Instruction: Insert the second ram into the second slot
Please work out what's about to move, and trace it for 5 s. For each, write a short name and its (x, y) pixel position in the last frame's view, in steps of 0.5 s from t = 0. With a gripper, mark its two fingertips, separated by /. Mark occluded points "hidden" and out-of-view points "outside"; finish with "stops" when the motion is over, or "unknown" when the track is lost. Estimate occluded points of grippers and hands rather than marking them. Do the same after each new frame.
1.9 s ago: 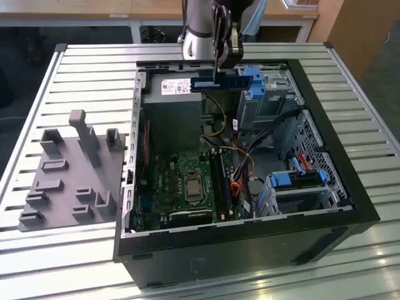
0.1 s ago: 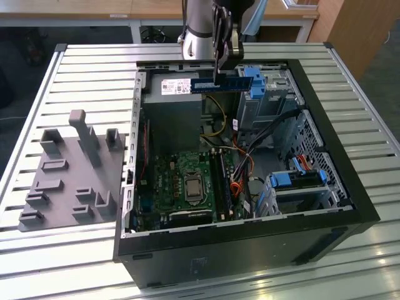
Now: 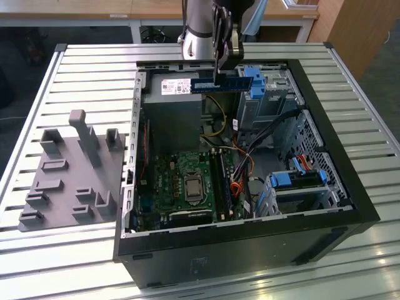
blue RAM stick: (221, 84) (222, 85) (222, 87) (223, 88) (223, 90) (223, 92) (224, 94) (224, 96) (224, 98) (225, 100) (225, 102)
black robot gripper: (219, 84)/(219, 82) (220, 85)/(220, 84) (220, 87)/(220, 85) (220, 88)/(220, 87) (221, 90)/(221, 88) (221, 92)/(221, 90) (222, 94)/(222, 92) (222, 96)/(222, 94) (223, 98)/(223, 96) (223, 100)/(223, 98) (223, 102)/(223, 100)

